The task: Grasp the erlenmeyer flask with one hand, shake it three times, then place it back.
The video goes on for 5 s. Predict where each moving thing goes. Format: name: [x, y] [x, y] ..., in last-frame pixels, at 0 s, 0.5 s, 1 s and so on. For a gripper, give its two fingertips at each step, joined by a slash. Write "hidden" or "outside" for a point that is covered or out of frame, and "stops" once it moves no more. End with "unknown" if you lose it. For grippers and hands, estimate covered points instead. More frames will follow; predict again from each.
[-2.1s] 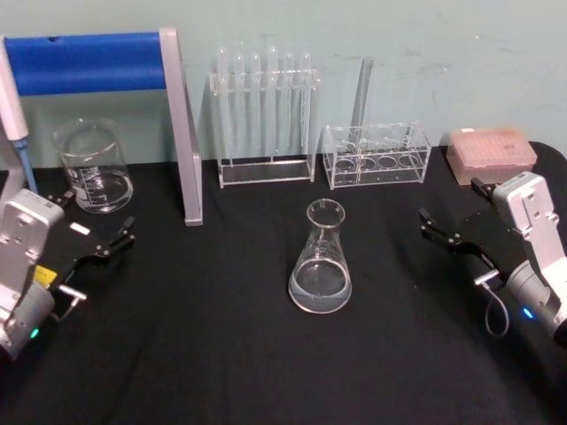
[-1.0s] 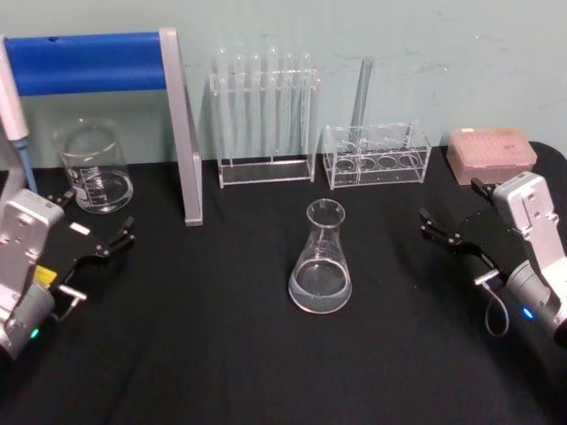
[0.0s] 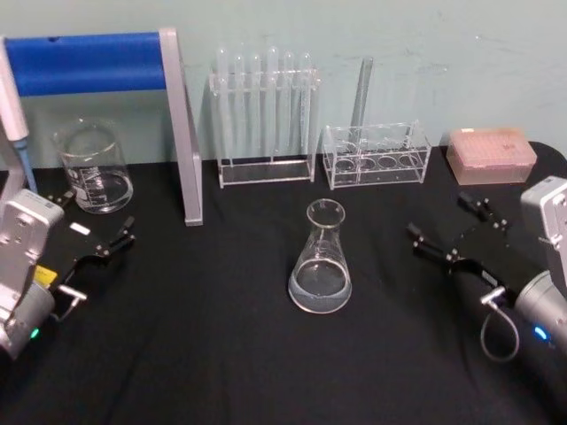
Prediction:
glass erlenmeyer flask: [321, 263] [321, 263] [321, 263] [321, 263] [321, 263] [321, 263] [321, 263] [321, 263] [323, 260] [328, 241] [332, 226]
robot's right gripper: [413, 229]/[461, 199] [380, 260]/[424, 225] [344, 266]/[387, 230] [319, 258]/[361, 223] [305, 239]/[347, 207] [296, 234]/[338, 203] [295, 233]/[338, 202] [300, 228]/[331, 205] [307, 223]/[326, 209] [313, 198]/[333, 184] [320, 182]/[341, 169]

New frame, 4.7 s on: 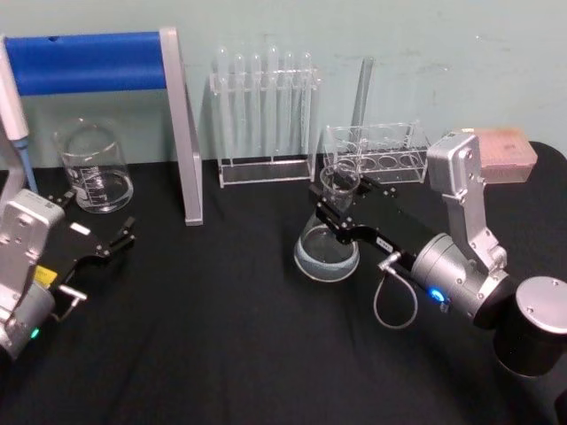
glass erlenmeyer flask: [330, 229] [332, 224] [305, 243] [276, 274] [305, 246] [334, 219] [342, 211] [346, 209] [326, 224] [290, 262] [277, 281]
robot's right gripper: [316, 188]/[337, 174] [317, 182]/[338, 169] [288, 201]/[309, 186] [258, 233]/[277, 215] [263, 227]/[283, 209] [315, 177]/[337, 163] [357, 153]/[379, 142] [360, 151]/[382, 141] [312, 179]/[333, 166] [270, 222]/[289, 204] [253, 246]/[272, 226]

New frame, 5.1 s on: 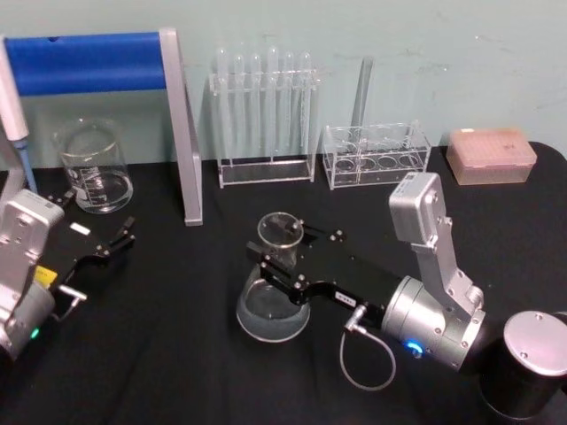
glass erlenmeyer flask: [276, 284] [312, 252] [349, 219] [386, 187] [360, 204] [316, 239] [303, 252] [299, 258] [314, 242] [357, 207] [384, 193]
robot's right gripper: [255, 244]/[274, 224] [298, 197]/[318, 181] [348, 159]/[369, 148] [377, 143]/[399, 134] [351, 158]/[373, 147] [296, 198]/[317, 184] [268, 231]/[287, 212] [258, 243]/[277, 223] [300, 197]/[320, 182] [344, 164]/[365, 153] [372, 151]/[394, 141]

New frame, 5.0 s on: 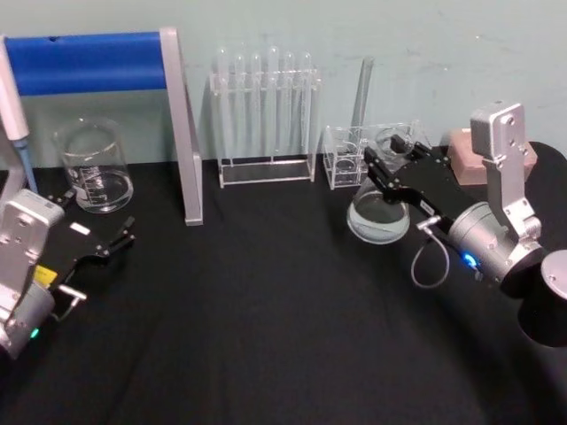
glass erlenmeyer flask: [384, 193] [392, 189] [358, 210] [349, 218] [340, 226] [331, 234] [331, 238] [331, 241] stops
robot's right gripper: [372, 151]/[394, 141] [381, 148]/[403, 138] [345, 167]/[366, 155] [324, 180]/[345, 168] [322, 184]/[343, 172] [316, 194]/[336, 182] [316, 200]/[336, 188] [315, 205]/[335, 193] [315, 205]/[335, 193] [307, 209]/[342, 189] [303, 213]/[347, 186]

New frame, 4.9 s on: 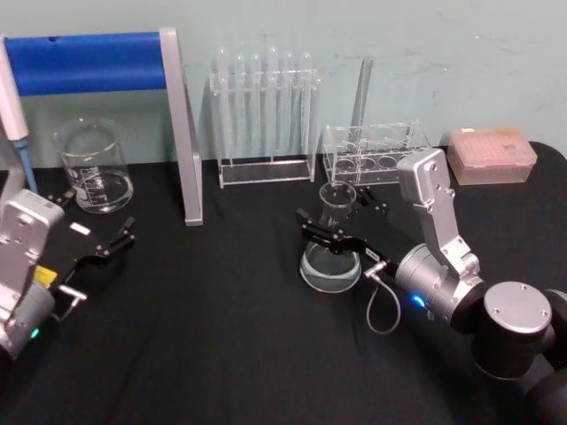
robot's right gripper: [303, 213]/[347, 186] [310, 222]/[354, 194] [339, 250]/[381, 219] [380, 225]/[426, 200] [389, 187]/[439, 165] stops

